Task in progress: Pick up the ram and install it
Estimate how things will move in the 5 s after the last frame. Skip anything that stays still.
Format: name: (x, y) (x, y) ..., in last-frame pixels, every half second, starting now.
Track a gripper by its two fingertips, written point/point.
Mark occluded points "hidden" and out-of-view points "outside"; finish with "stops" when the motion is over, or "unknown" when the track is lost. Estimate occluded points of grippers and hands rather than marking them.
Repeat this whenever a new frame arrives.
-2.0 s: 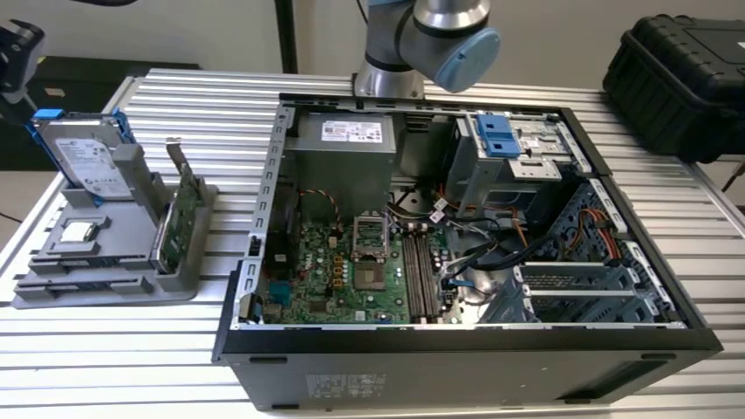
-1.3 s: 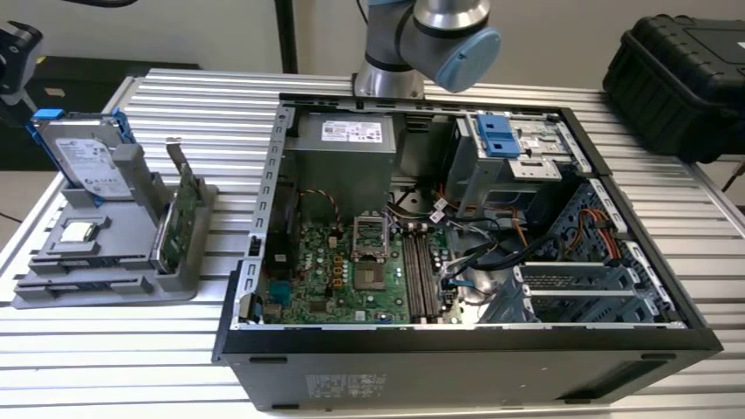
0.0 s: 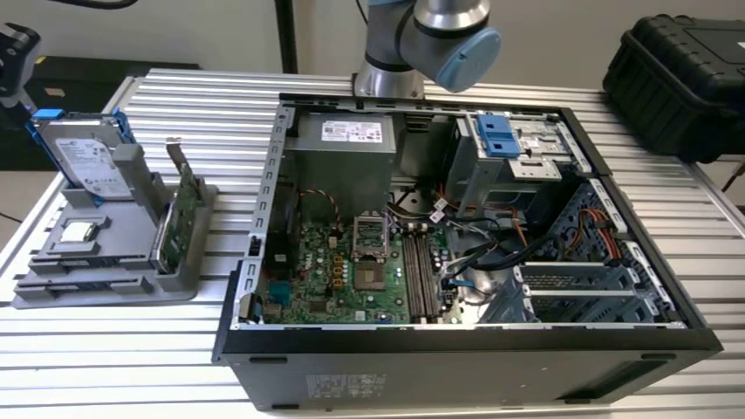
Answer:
gripper: (20, 124)/(20, 124) (20, 124)/(20, 124) (18, 127)/(18, 127) (15, 129)/(15, 129) (12, 132)/(12, 132) (10, 135)/(10, 135) (8, 136)/(8, 136) (7, 138)/(7, 138) stops

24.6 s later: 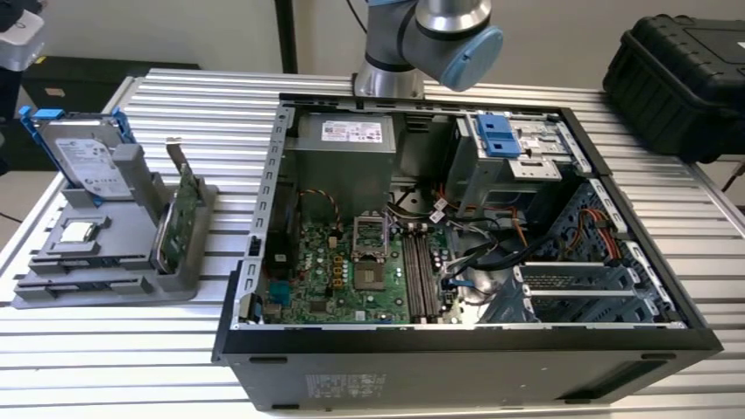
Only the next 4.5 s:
gripper: outside outside (1, 179)/(1, 179) (1, 180)/(1, 180) (8, 183)/(8, 183) (14, 186)/(14, 186) (16, 189)/(16, 189) (17, 190)/(17, 190) (18, 191)/(18, 191) (21, 195)/(21, 195)

